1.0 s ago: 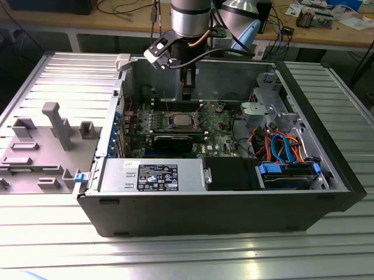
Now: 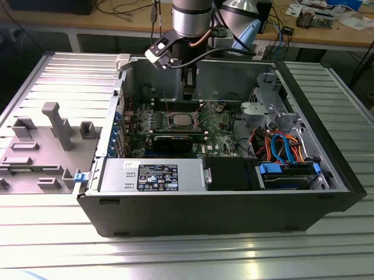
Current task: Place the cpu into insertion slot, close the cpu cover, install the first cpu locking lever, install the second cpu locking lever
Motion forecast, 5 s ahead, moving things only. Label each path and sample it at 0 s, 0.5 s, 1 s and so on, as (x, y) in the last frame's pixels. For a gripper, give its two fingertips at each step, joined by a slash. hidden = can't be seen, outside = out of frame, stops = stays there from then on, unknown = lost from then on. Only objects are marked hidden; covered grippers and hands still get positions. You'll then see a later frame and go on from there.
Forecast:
gripper: (187, 99)/(187, 99) (188, 99)/(188, 99) (188, 99)/(188, 99) (189, 99)/(189, 99) (189, 100)/(189, 99) (190, 100)/(190, 99) (191, 100)/(191, 99) (191, 100)/(191, 99) (191, 100)/(191, 99) (192, 100)/(192, 99) (195, 100)/(195, 99)

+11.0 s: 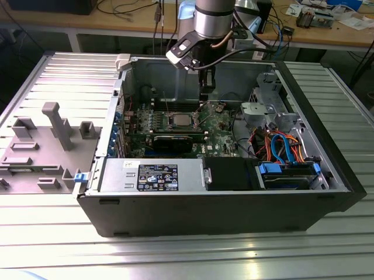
gripper: (203, 100)/(203, 100) (206, 100)/(206, 100) (209, 100)/(209, 100) (213, 101)/(212, 100) (215, 101)/(215, 100) (217, 101)/(217, 101) (219, 103)/(219, 103) (219, 105)/(219, 105) (218, 108)/(218, 108) (215, 109)/(215, 109) (215, 109)/(215, 109)

